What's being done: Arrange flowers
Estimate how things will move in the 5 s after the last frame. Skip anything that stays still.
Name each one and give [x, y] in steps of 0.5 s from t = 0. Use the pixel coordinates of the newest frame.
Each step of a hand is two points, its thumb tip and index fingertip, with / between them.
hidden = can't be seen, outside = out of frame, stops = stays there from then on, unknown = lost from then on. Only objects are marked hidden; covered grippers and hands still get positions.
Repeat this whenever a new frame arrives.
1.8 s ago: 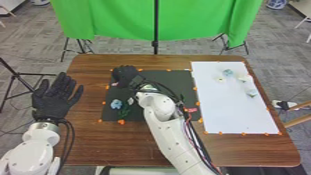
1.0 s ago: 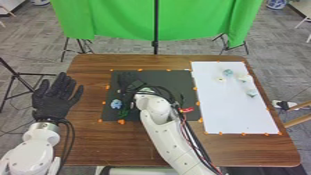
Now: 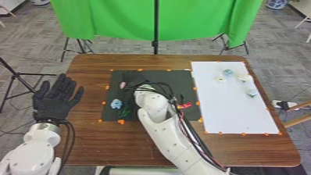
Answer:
pale blue flower: [252, 93] hidden hidden hidden hidden [252, 93] hidden [157, 83] [150, 95] [147, 94] [146, 97]
left robot hand: [82, 87]/[75, 82] [79, 91]/[72, 85] [77, 94]/[70, 88] [75, 97]/[68, 91] [75, 100]/[68, 94] [76, 103]/[68, 97] [74, 104]/[67, 98] [77, 102]/[69, 96] [76, 104]/[69, 99] [73, 102]/[65, 97] [75, 100]/[67, 94]
right robot hand: [126, 88]/[123, 79] [153, 81]/[150, 73] [179, 74]/[177, 66] [205, 70]/[203, 64] [224, 84]/[227, 78] [244, 98]/[251, 91] [224, 97]/[225, 86] [158, 86]/[156, 79] [152, 98]/[148, 91] [148, 97]/[144, 88] [148, 99]/[143, 89]

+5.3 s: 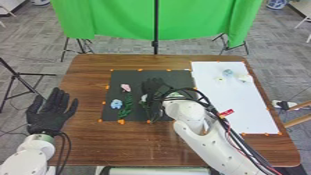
small white flower: [220, 79] [220, 79] [220, 79] [220, 79] [220, 80] [208, 84] [187, 90] [166, 96] [157, 100] [157, 104] [158, 106]
left robot hand: [76, 99]/[68, 94] [76, 102]/[68, 96] [76, 104]/[68, 98] [77, 108]/[69, 102] [79, 110]/[72, 104] [80, 110]/[73, 104] [81, 110]/[73, 103] [81, 109]/[73, 103] [82, 105]/[74, 99] [82, 102]/[73, 96] [82, 99]/[74, 94]
right robot hand: [148, 100]/[143, 90] [153, 92]/[151, 81] [218, 77]/[217, 69] [218, 92]/[218, 85] [217, 95]/[217, 87] [205, 96]/[205, 88] [186, 98]/[184, 90] [166, 100]/[164, 92] [158, 102]/[156, 94] [156, 103]/[153, 94] [181, 89]/[177, 79]

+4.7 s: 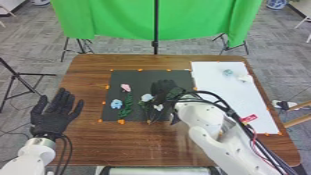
large cream flower: [244, 78] [244, 78] [244, 78] [244, 79] [241, 79] [220, 75] [184, 82] [179, 89] [176, 93] [176, 95] [175, 96]
left robot hand: [82, 101]/[73, 95] [83, 99]/[75, 93] [80, 99]/[71, 94] [77, 100]/[68, 95] [76, 105]/[68, 100] [75, 105]/[68, 100] [72, 102]/[64, 97] [71, 102]/[63, 96] [71, 102]/[63, 97] [73, 103]/[65, 97] [75, 103]/[67, 97]
right robot hand: [155, 103]/[152, 93] [197, 79]/[193, 69] [223, 82]/[221, 75] [244, 85]/[243, 80] [239, 87]/[240, 81] [219, 85]/[218, 78] [186, 89]/[184, 80] [181, 94]/[179, 85] [180, 95]/[177, 85] [184, 90]/[182, 78] [190, 85]/[189, 72]

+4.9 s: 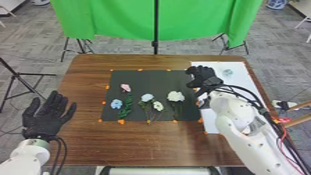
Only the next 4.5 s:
teal flower: [228, 73] [228, 73] [228, 74] [224, 76] [205, 83] [188, 101] [191, 102] [188, 104] stops
left robot hand: [74, 103]/[66, 98] [76, 101]/[68, 96] [79, 100]/[71, 94] [80, 98]/[72, 92] [79, 95]/[71, 89] [81, 95]/[73, 88] [80, 96]/[72, 90] [80, 96]/[72, 90] [79, 91]/[72, 84] [76, 81]/[72, 74]
right robot hand: [188, 86]/[187, 72] [201, 85]/[201, 74] [214, 84]/[215, 75] [222, 85]/[222, 78] [207, 94]/[204, 86] [188, 105]/[187, 96] [191, 106]/[191, 97] [188, 108]/[189, 97] [199, 93]/[201, 80] [220, 68]/[223, 53]

